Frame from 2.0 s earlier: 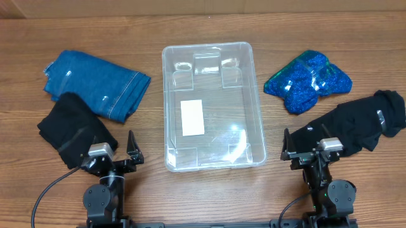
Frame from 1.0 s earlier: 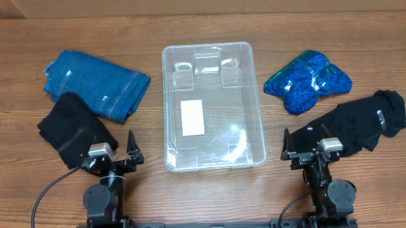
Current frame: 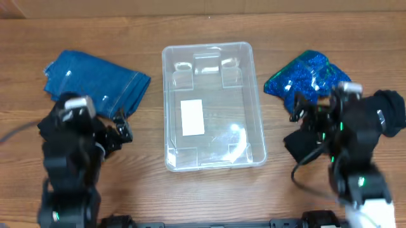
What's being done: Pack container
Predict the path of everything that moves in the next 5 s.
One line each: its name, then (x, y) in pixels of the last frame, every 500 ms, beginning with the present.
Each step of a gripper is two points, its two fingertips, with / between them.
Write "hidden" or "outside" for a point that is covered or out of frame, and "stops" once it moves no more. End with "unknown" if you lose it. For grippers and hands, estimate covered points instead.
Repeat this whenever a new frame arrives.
blue-green sequined garment: (308, 82) (308, 82) (306, 81) (287, 77) (219, 77) (207, 91) (208, 92) (208, 95) (209, 98) stops
long black garment bundle: (324, 135) (324, 135) (324, 135) (324, 135) (324, 135) (324, 135) (324, 135) (324, 135) (324, 135) (324, 135) (318, 127)
left gripper: (86, 113)/(121, 110) (101, 106)/(125, 107) (114, 101)/(129, 104) (113, 102)/(127, 105) (109, 103)/(122, 106) stops
right gripper: (297, 94)/(332, 90) (303, 88)/(323, 78) (308, 83)/(315, 69) (294, 80)/(297, 71) (220, 82)/(222, 73) (210, 86)/(210, 76) (214, 80)/(213, 68) (256, 78)/(258, 62) (307, 77)/(315, 56) (342, 138)/(346, 122) (321, 136)/(329, 125)

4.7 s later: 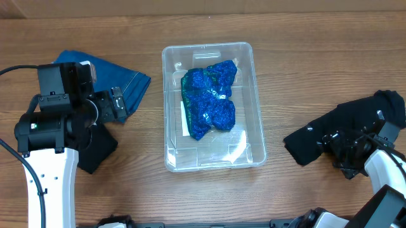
long black garment bundle: (324, 135) (315, 122) (260, 71) (244, 107) (227, 139) (211, 144) stops
black taped garment bundle: (371, 118) (371, 118) (371, 118) (371, 118) (371, 118) (371, 118) (371, 118) (371, 118) (367, 113) (313, 102) (236, 99)
right gripper: (325, 146)/(335, 133) (319, 129)/(324, 120) (273, 85)/(274, 76) (240, 115)/(239, 106) (209, 143)/(206, 135) (183, 162)/(178, 149) (266, 102)/(268, 82) (350, 109)/(350, 86) (376, 123)/(376, 109) (322, 110)/(323, 101) (244, 105)/(244, 96)

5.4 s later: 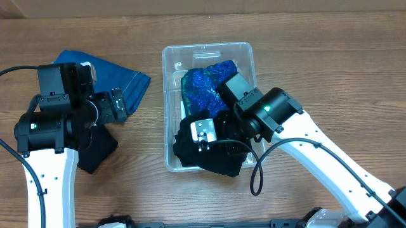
flat folded black garment: (77, 132) (77, 132) (77, 132) (77, 132) (77, 132) (77, 132) (77, 132) (86, 121) (148, 90) (226, 74) (223, 88)
left gripper: (109, 103)/(122, 108) (109, 103)/(122, 108) (109, 104)/(122, 108) (109, 104)/(122, 108) (90, 106)/(103, 116) (60, 109)/(74, 127) (69, 129)/(63, 147) (71, 122)/(72, 129) (133, 92)/(132, 98) (213, 76)/(211, 82) (218, 82)/(216, 91)
right gripper: (204, 146)/(202, 138) (200, 141)/(198, 132) (197, 130)/(190, 119) (200, 139)/(190, 127) (234, 119)/(229, 102) (285, 89)/(287, 66) (304, 86)/(298, 76) stops

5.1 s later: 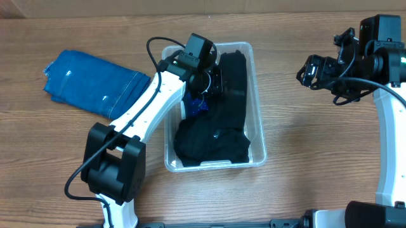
folded blue jeans: (96, 85) (96, 85) (96, 85) (96, 85) (96, 85) (96, 85) (103, 82) (106, 77) (147, 47) (221, 97) (208, 102)
left gripper: (219, 84)/(217, 92) (227, 68)/(224, 85) (226, 76)/(220, 93) (160, 78)/(162, 94) (71, 76)/(84, 91) (73, 93)/(82, 108) (86, 92)/(88, 103) (95, 80)/(92, 89) (135, 43)/(131, 56) (213, 84)/(209, 90) (185, 41)/(184, 65)

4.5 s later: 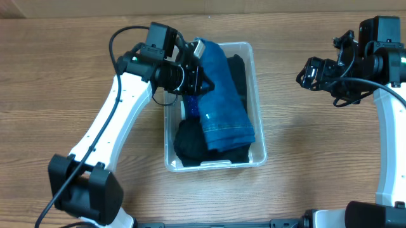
clear plastic bin: (214, 106) (214, 106) (219, 110) (225, 113) (226, 114) (217, 109) (211, 106) stops
black taped garment bundle: (211, 140) (211, 140) (213, 143) (214, 147) (214, 148) (211, 144) stops
flat folded black garment: (221, 93) (221, 93) (232, 100) (243, 106) (245, 108) (232, 100) (225, 96) stops
folded blue jeans: (221, 97) (208, 102) (214, 105) (220, 107) (221, 108) (212, 105) (206, 103) stops
left gripper: (213, 84)/(209, 90) (185, 41)/(184, 65) (201, 50)/(197, 70) (216, 58)/(210, 76) (126, 29)/(131, 51) (87, 25)/(95, 48) (93, 32)/(102, 55) (114, 51)/(119, 78) (123, 98)/(129, 115) (118, 160)/(134, 152) (118, 160)/(134, 152)
right gripper: (304, 88)/(297, 79) (304, 88)/(297, 79) (304, 88)/(297, 79) (304, 88)/(297, 79) (310, 91)/(304, 84) (279, 96)/(277, 87) (267, 82)/(267, 71) (286, 84)/(287, 69) (302, 118)/(303, 96) (304, 159)/(306, 131) (298, 134)/(327, 127)

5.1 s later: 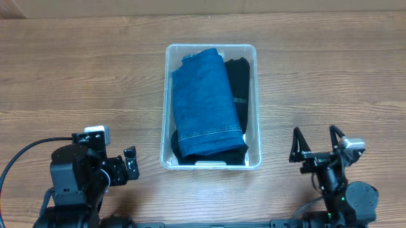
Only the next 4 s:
left gripper: (118, 160)/(134, 152) (118, 160)/(134, 152) (105, 155)/(133, 151) (94, 142)/(132, 140) (93, 129)/(132, 127) (95, 132)/(133, 130) stops
right gripper: (296, 127)/(332, 125) (285, 129)/(320, 125) stops

